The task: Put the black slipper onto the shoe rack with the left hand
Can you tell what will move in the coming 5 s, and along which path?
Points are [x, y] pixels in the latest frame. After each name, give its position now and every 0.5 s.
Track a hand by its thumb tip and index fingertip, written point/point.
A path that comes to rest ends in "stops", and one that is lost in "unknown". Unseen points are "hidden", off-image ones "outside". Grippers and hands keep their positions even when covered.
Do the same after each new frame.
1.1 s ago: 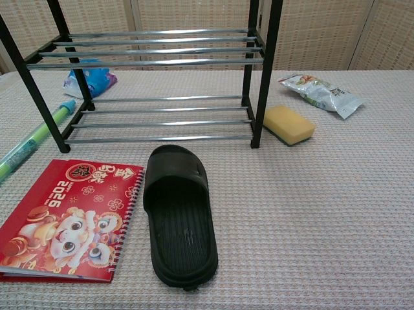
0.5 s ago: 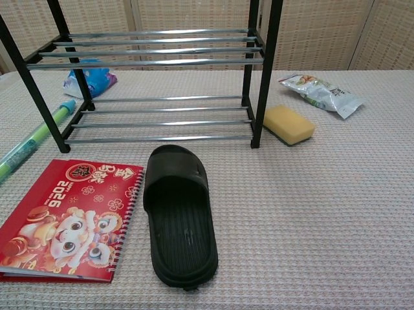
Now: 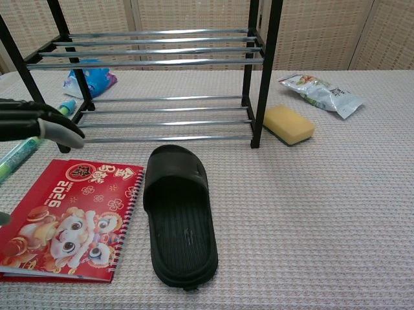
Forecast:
black slipper: [180, 217] [180, 217] [180, 217] [180, 217] [182, 219] [186, 223] [191, 202] [186, 158] [191, 130] [185, 118] [176, 116]
silver five-fingered robot hand: [7, 219]/[81, 144] [96, 244]/[188, 206] [133, 254]/[224, 236] [145, 255]/[230, 242] [149, 257]/[227, 248] [153, 263]/[230, 253] [157, 242]/[236, 229] [157, 198]/[230, 183] [168, 165]/[231, 155] [165, 149]/[222, 141] [154, 143]/[210, 134]

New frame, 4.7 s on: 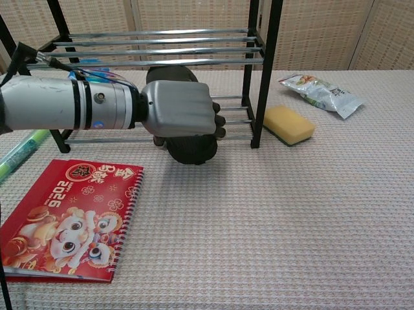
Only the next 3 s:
black slipper: [182, 114] [173, 117] [166, 120] [163, 120] stops
silver five-fingered robot hand: [164, 145]/[219, 137] [149, 141]/[206, 132] [139, 145]/[197, 136] [134, 146]/[192, 136] [133, 151]/[195, 134] [114, 174]/[183, 139] [28, 176]/[72, 127]

